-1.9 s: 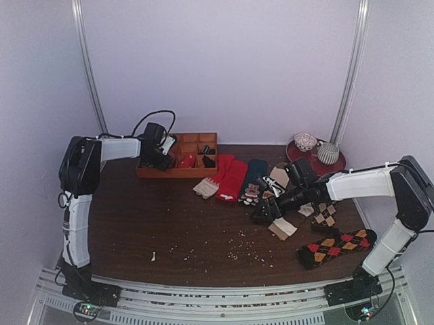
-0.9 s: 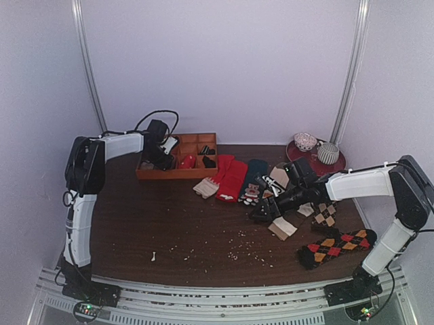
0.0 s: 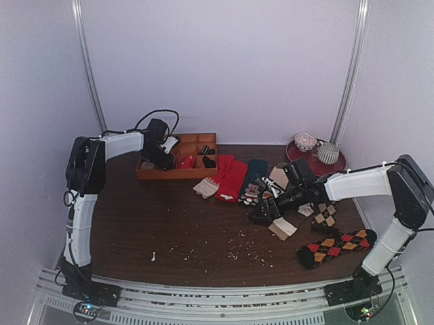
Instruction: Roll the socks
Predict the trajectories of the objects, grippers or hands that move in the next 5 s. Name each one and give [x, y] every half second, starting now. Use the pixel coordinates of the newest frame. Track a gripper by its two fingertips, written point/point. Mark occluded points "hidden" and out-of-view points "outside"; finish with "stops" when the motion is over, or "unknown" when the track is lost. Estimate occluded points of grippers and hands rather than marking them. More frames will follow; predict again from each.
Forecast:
robot's left gripper: [168, 164]/[172, 167] [167, 163]/[173, 167] [165, 162]/[173, 167] [168, 163]/[169, 164] [168, 166]/[170, 167] [165, 163]/[173, 168] [164, 159]/[174, 166] [168, 164]/[169, 165] [168, 166]/[171, 168] [162, 159]/[174, 167] [160, 153]/[176, 163]

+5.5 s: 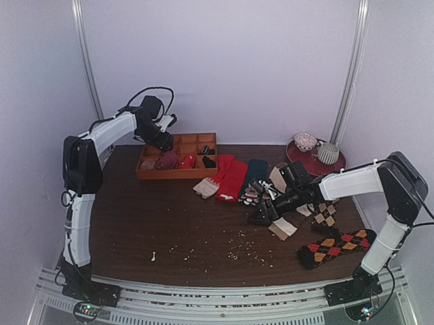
robot's left gripper: [161, 143]/[172, 149] [165, 156]/[170, 158] [166, 162]/[166, 162] [167, 167]/[167, 167] [165, 167]/[169, 169] [154, 160]/[169, 166] [162, 143]/[170, 146] [167, 158]/[172, 160] [167, 162]/[174, 165] [159, 148]/[177, 157] [146, 127]/[167, 135]
robot's right gripper: [248, 220]/[254, 218] [248, 221]/[254, 218] [248, 221]/[253, 218] [248, 222]/[253, 219] [247, 221]/[253, 219] [247, 220]/[252, 218] [246, 218]/[252, 216] [246, 219]/[252, 216] [246, 219]/[252, 217] [246, 217]/[252, 215] [248, 189]/[262, 183]

